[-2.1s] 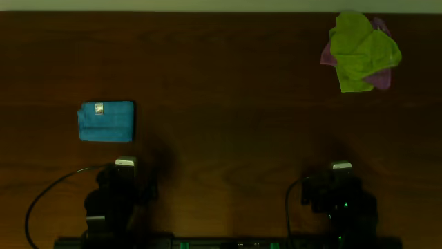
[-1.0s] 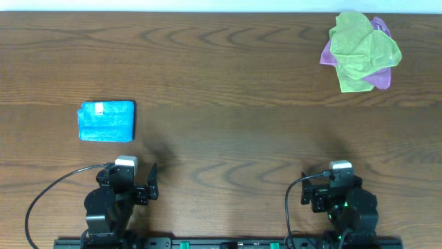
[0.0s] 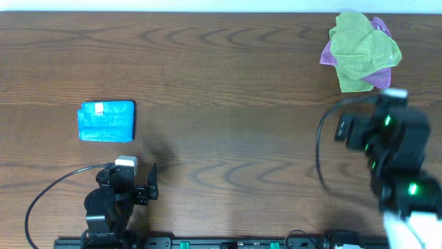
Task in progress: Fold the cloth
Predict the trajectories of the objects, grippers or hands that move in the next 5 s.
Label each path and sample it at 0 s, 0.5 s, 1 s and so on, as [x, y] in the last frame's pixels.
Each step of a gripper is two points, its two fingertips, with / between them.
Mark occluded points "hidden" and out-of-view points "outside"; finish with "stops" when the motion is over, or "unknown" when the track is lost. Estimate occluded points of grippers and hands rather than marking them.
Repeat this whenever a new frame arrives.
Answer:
green cloth: [363, 46] [363, 46] [363, 46] [363, 46] [362, 46] [359, 47] [350, 51] [342, 55] [308, 84] [272, 118] [262, 124]
robot's right gripper: [347, 108]/[390, 115] [379, 71]/[417, 84] [385, 42]/[421, 54] [361, 44]/[389, 57] [352, 50]/[373, 60] [362, 54]/[362, 54] [383, 30]/[383, 30] [358, 37]/[358, 37] [313, 78]/[313, 78] [263, 109]/[263, 109] [266, 115]/[266, 115]

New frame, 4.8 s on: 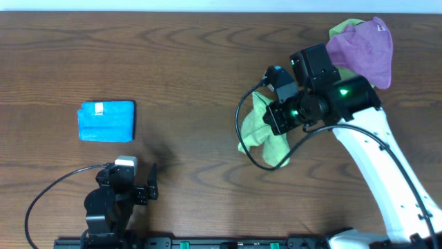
green cloth: [265, 130] [257, 116] [247, 97] [242, 84] stops
robot's right gripper: [265, 119]/[265, 119] [259, 104]/[259, 104] [247, 77]/[247, 77] [234, 62]/[258, 53] [243, 59]/[276, 55] [238, 111]/[265, 115] [239, 124]/[258, 130] [239, 113]/[253, 123] [239, 112]/[248, 121] [240, 103]/[248, 111] [241, 102]/[241, 102]

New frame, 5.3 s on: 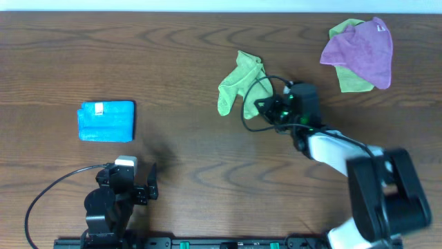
green cloth: [247, 85] [258, 100] [258, 105] [261, 106] [261, 104] [261, 104] [261, 104] [262, 105] [264, 107] stops
robot's left gripper: [121, 162]/[155, 165] [121, 162]/[155, 165] [123, 158]/[156, 160] [141, 158]/[169, 160] [148, 143]/[173, 141] [178, 118]/[197, 107] [219, 124]/[239, 111] [231, 124]/[249, 109] [238, 127]/[256, 112] [245, 135]/[265, 121] [242, 135]/[262, 121]
robot's right gripper: [256, 102]/[256, 102] [271, 119]/[271, 119] [288, 126]/[288, 126] [295, 125]/[295, 125] [295, 117]/[296, 118] [294, 118]/[296, 119] [293, 118]/[295, 119] [288, 117]/[299, 123] [293, 140]/[316, 152] [289, 144]/[306, 158] [284, 149]/[299, 163]

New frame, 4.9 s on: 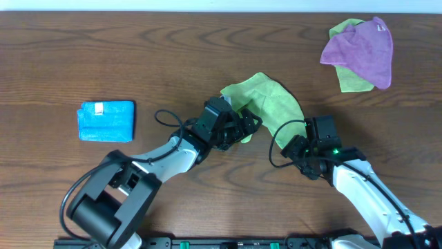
green cloth: [264, 107] [264, 107] [264, 107] [264, 107] [264, 107] [264, 107] [264, 107] [265, 107] [266, 107] [263, 108] [255, 108]
robot's left gripper: [241, 134]/[261, 121] [248, 130]/[266, 116] [251, 133]/[270, 119] [250, 133]/[270, 118] [252, 136]/[273, 121] [246, 132]/[268, 118] [251, 133]/[274, 119] [257, 132]/[272, 121] [258, 120]/[258, 120] [230, 101]/[230, 100] [223, 108]/[223, 108]
robot's right gripper: [285, 149]/[300, 163] [284, 149]/[299, 163] [284, 149]/[299, 163] [284, 149]/[299, 163] [284, 149]/[299, 162] [284, 149]/[299, 162] [284, 149]/[299, 162] [285, 151]/[300, 164] [285, 154]/[300, 165] [283, 156]/[297, 167] [270, 151]/[283, 162]

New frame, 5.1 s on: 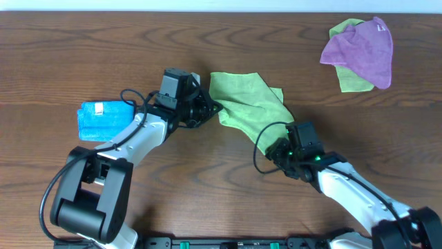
green cloth: [253, 109] [249, 110] [247, 116] [244, 122] [241, 128] [239, 138] [237, 149] [235, 157] [235, 157] [235, 156] [235, 148]
robot's left gripper: [221, 107]/[221, 107] [210, 107]/[210, 107] [205, 130]/[206, 130] [198, 151]/[199, 151] [198, 142]/[199, 142] [181, 168]/[189, 165] [167, 174]/[196, 165] [192, 143]/[198, 141] [201, 126]/[203, 125] [203, 123]/[205, 122] [204, 119]/[206, 118]
robot's right gripper: [267, 150]/[278, 160] [272, 152]/[272, 152] [289, 157]/[289, 157] [289, 164]/[289, 164] [286, 147]/[286, 147] [284, 165]/[298, 173] [284, 161]/[298, 168] [270, 129]/[270, 129] [248, 127]/[248, 127] [244, 123]/[244, 123] [238, 110]/[238, 110]

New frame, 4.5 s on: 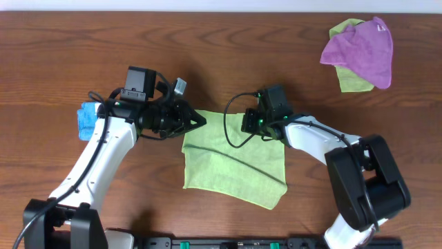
green cloth: [235, 156] [234, 147] [233, 138] [238, 129] stops
robot's left gripper: [203, 123]/[205, 121] [204, 119]/[206, 118] [196, 114]/[198, 113] [189, 114]/[203, 105] [178, 131]/[197, 113] [170, 158]/[190, 141] [174, 173]/[191, 153] [172, 171]/[188, 150] [185, 168]/[201, 148] [192, 163]/[206, 145] [197, 161]/[201, 156]
robot's right gripper: [244, 122]/[244, 122] [238, 108]/[238, 108] [239, 84]/[239, 84] [243, 75]/[245, 75] [265, 91]/[298, 98] [278, 154]/[304, 165] [271, 165]/[291, 179] [268, 155]/[284, 169] [263, 157]/[279, 169] [263, 157]/[278, 169] [268, 157]/[275, 162]

